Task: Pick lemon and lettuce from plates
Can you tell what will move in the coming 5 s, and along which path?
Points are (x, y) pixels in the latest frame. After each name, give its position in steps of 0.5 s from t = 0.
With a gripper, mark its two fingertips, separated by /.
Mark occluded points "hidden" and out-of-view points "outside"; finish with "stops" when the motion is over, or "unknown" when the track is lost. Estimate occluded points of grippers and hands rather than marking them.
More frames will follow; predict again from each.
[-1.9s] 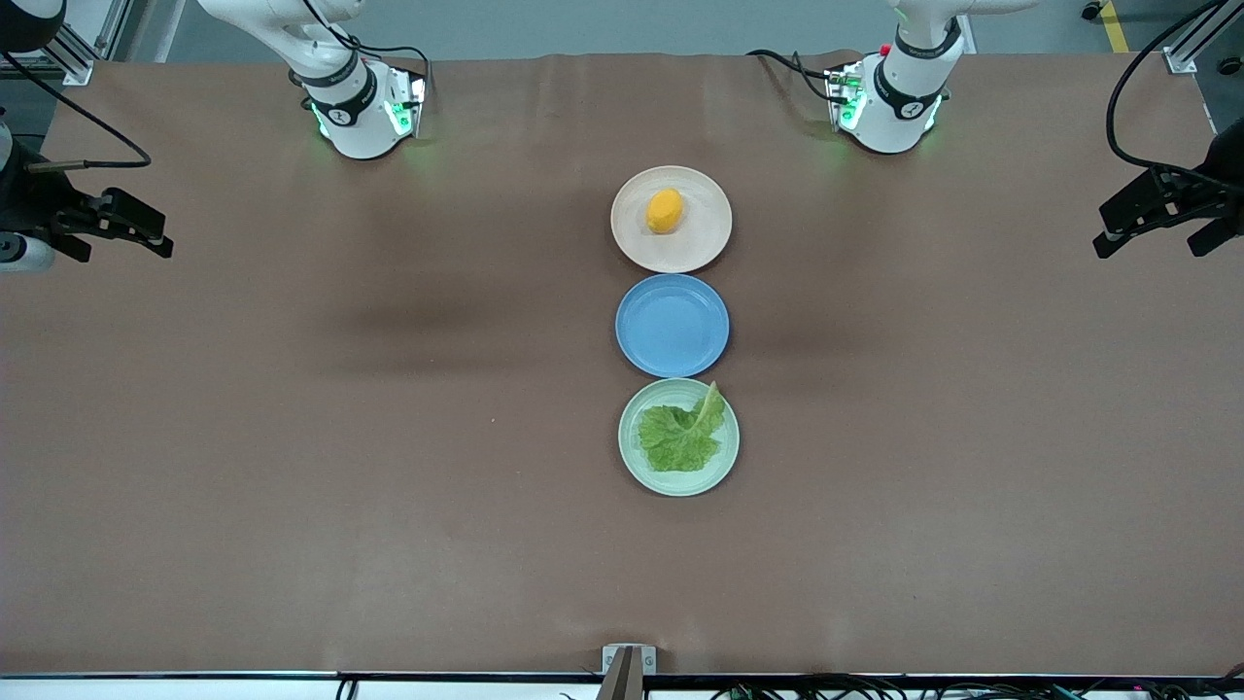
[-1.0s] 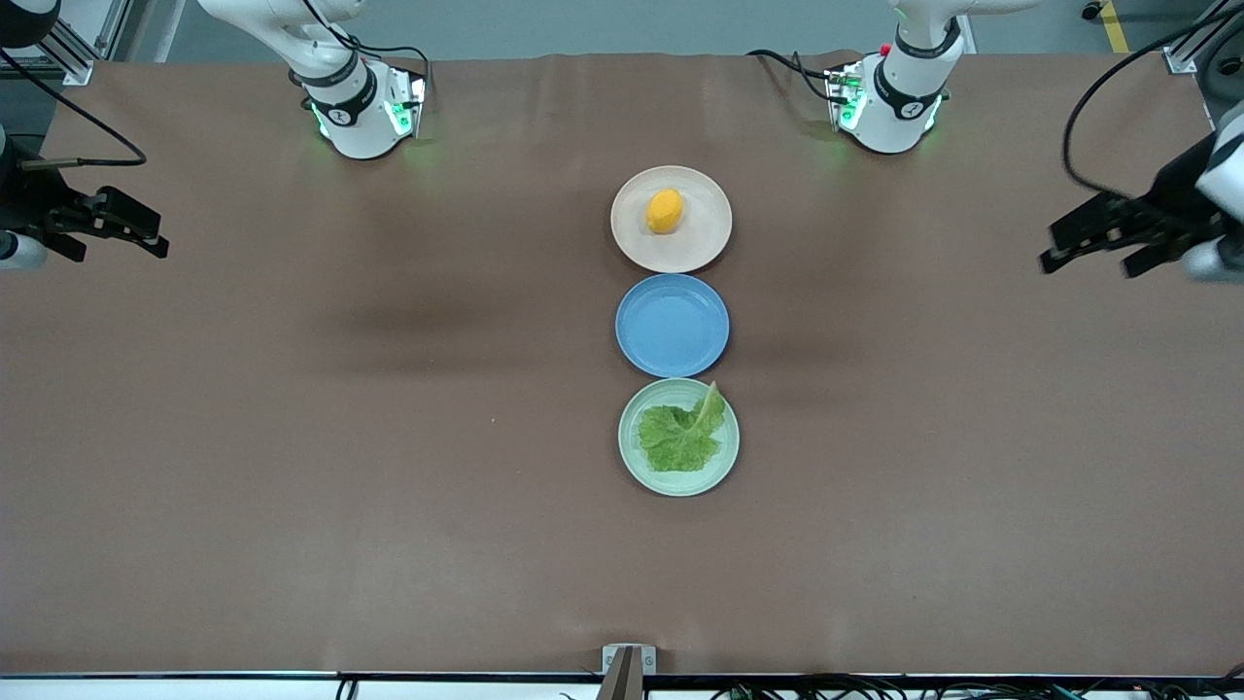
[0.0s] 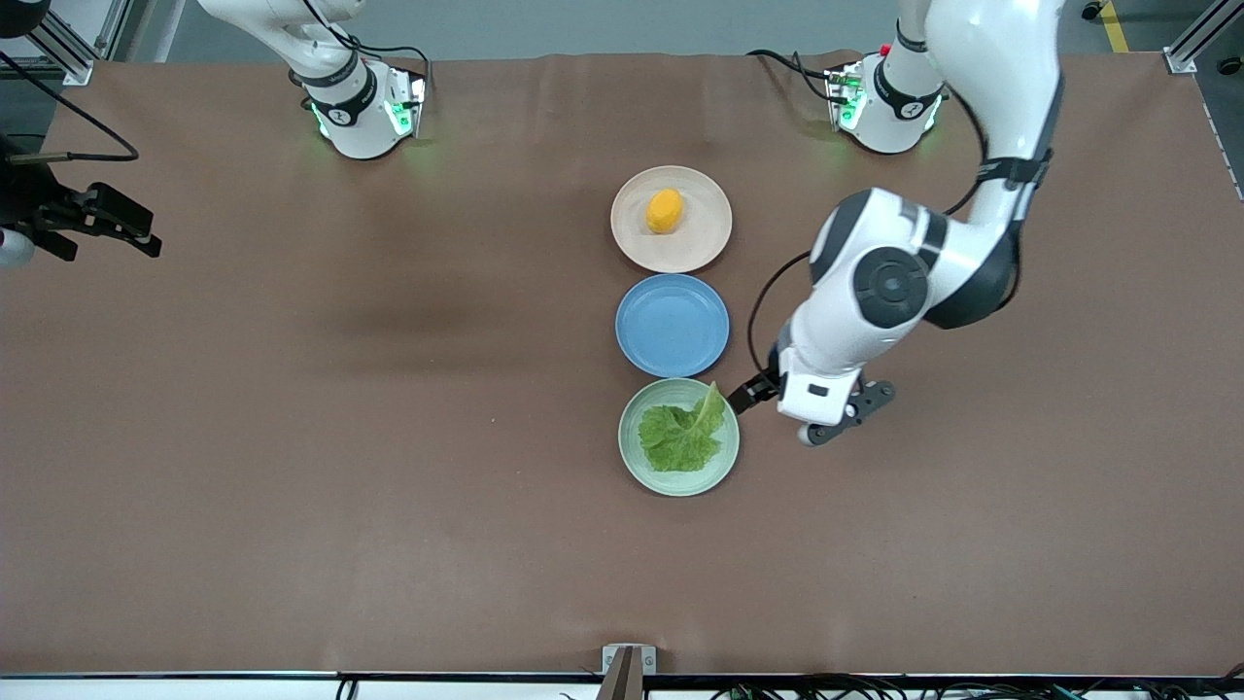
yellow lemon: (665, 210) (665, 210) (665, 210) (665, 210) (665, 210) (665, 210) (665, 210) (665, 210) (665, 210) (659, 216) (622, 260)
green lettuce leaf: (682, 434) (682, 434) (682, 434) (682, 434) (682, 434) (682, 434) (684, 434) (695, 441) (811, 425) (888, 383) (920, 370)
robot's left gripper: (744, 403)/(794, 374) (698, 416)/(732, 375) (668, 444)/(697, 403) (656, 450)/(685, 410) (655, 445)/(682, 409) (660, 441)/(678, 417) (668, 434)/(671, 430) (682, 440)/(684, 437) (799, 422)/(801, 419) (887, 380)/(888, 377) (922, 368)/(922, 365)
robot's right gripper: (78, 254)/(156, 251) (102, 294)/(176, 291) (181, 318)/(248, 316) (327, 290)/(390, 301) (491, 240)/(548, 258) (584, 193)/(634, 212) (635, 189)/(678, 208) (642, 203)/(683, 224) (649, 204)/(686, 221) (647, 207)/(674, 219) (609, 250)/(641, 261)

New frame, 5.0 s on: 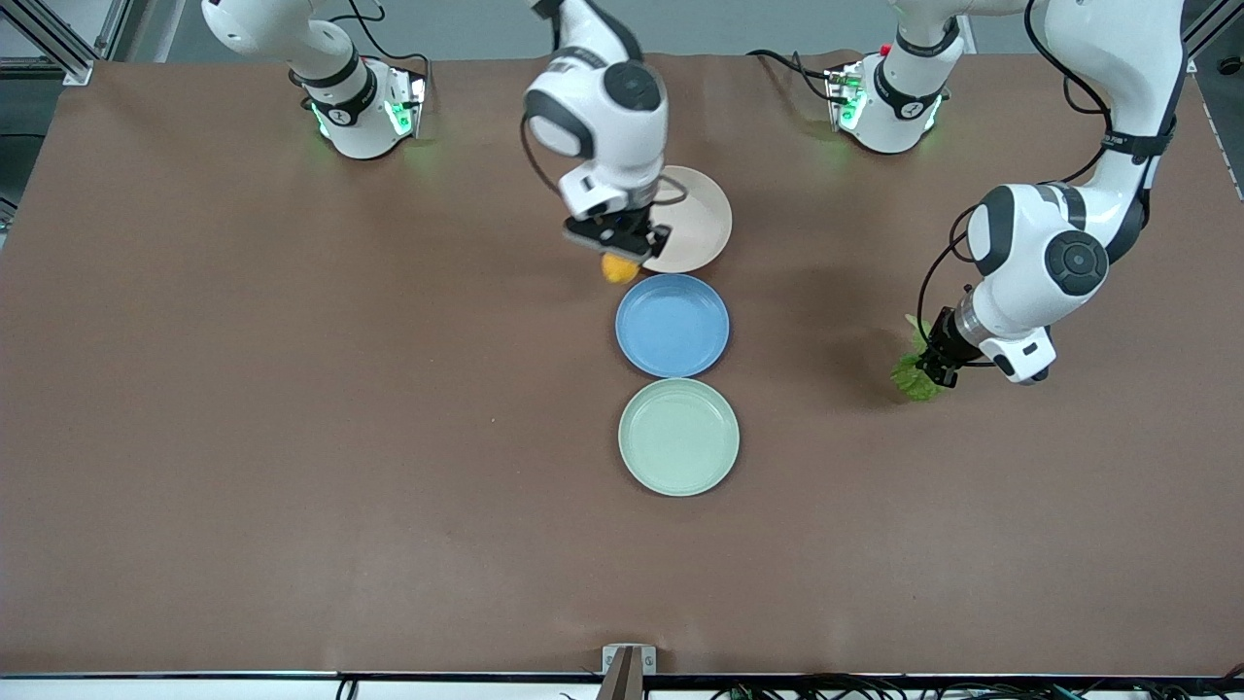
yellow lemon: (620, 262) (495, 310) (370, 357) (349, 371) (361, 371) (372, 363) (369, 355) (363, 348) stops
robot's left gripper: (922, 368)/(922, 365) (927, 369)/(927, 365) (930, 399)/(931, 371) (936, 406)/(957, 364) (990, 339)/(1049, 324) (1034, 286)/(1104, 279) (1054, 267)/(1131, 262) (1071, 245)/(1154, 245) stops
robot's right gripper: (603, 254)/(636, 265) (469, 317)/(503, 324) (331, 362)/(364, 361) (335, 364)/(364, 359) (346, 368)/(374, 362) (364, 358)/(393, 353) (346, 349)/(375, 345) (340, 347)/(377, 340) (307, 358)/(354, 348) (209, 352)/(270, 344) (126, 337)/(199, 329)

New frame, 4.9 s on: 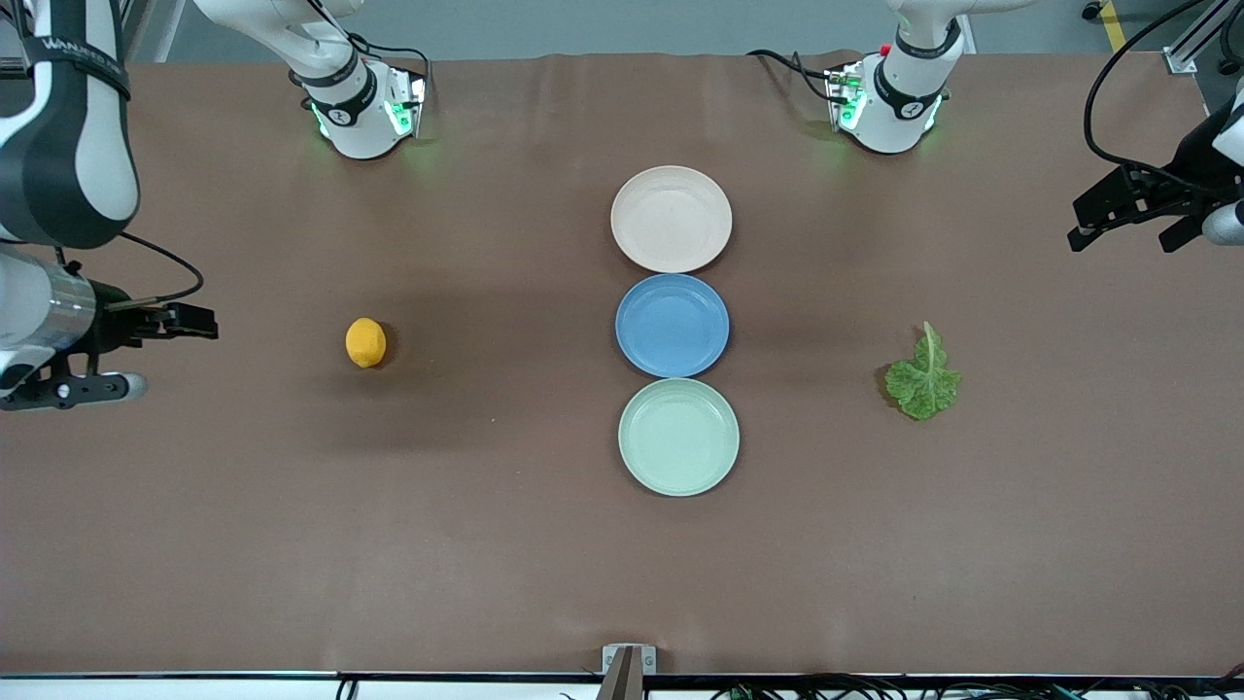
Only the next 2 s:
robot's right gripper: (140, 339)/(211, 332) (103, 320)/(180, 315) (95, 297)/(173, 293) (86, 271)/(164, 267) (82, 256)/(161, 251)

